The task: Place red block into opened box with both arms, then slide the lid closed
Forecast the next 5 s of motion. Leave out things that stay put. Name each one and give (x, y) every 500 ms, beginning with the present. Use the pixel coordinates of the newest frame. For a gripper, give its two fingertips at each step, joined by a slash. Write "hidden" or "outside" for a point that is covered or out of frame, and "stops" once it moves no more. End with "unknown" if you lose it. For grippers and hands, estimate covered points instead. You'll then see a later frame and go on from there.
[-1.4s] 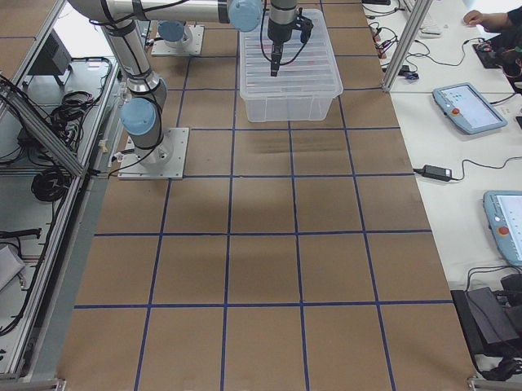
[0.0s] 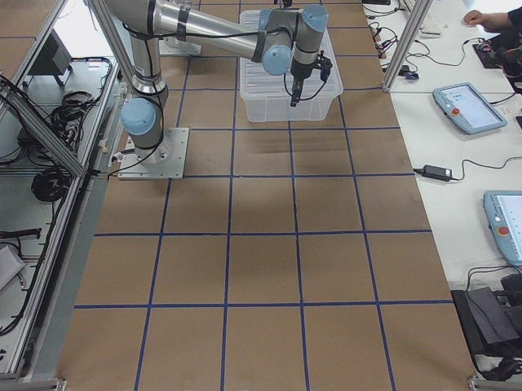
clear plastic lid: (290, 52) (290, 53) (290, 54) (291, 62) (292, 70) (292, 76) (293, 80) (293, 84) stops
right gripper: (293, 107)/(294, 104) (295, 111)/(296, 108) (297, 115)/(298, 112) (299, 125)/(300, 122) (302, 134)/(302, 131) (304, 142)/(304, 139) (306, 149)/(306, 145) (308, 153)/(308, 150) (308, 155)/(309, 151) (308, 147)/(308, 143) (307, 138)/(308, 135)

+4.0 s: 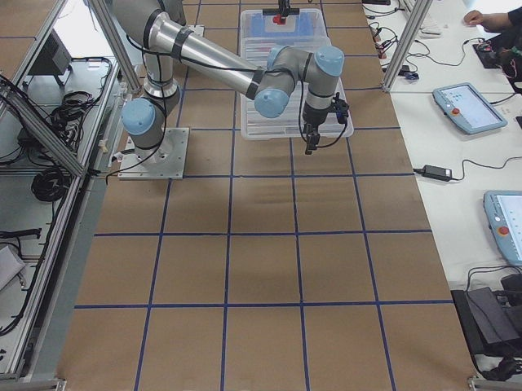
right gripper: (308, 155)/(309, 152) (308, 146)/(308, 143) (307, 138)/(308, 135) (307, 130)/(307, 127) (304, 140)/(305, 137) (302, 152)/(302, 148) (300, 163)/(300, 160) (300, 161)/(300, 157) (300, 157)/(301, 154) (300, 154)/(301, 151) (300, 150)/(301, 147)

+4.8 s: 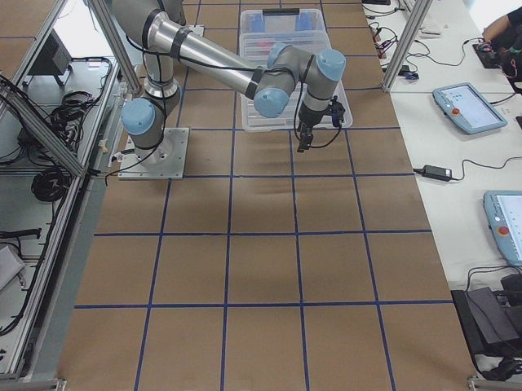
clear plastic lid: (293, 79) (292, 73) (291, 68) (290, 62) (290, 57) (290, 54) stops
right gripper: (300, 152)/(301, 149) (299, 145)/(300, 142) (299, 138)/(299, 135) (298, 131)/(299, 128) (297, 125)/(298, 122) (296, 116)/(297, 112) (295, 104)/(295, 101) (288, 91)/(289, 88) (279, 77)/(279, 75) (274, 70)/(275, 67) (275, 71)/(275, 68)

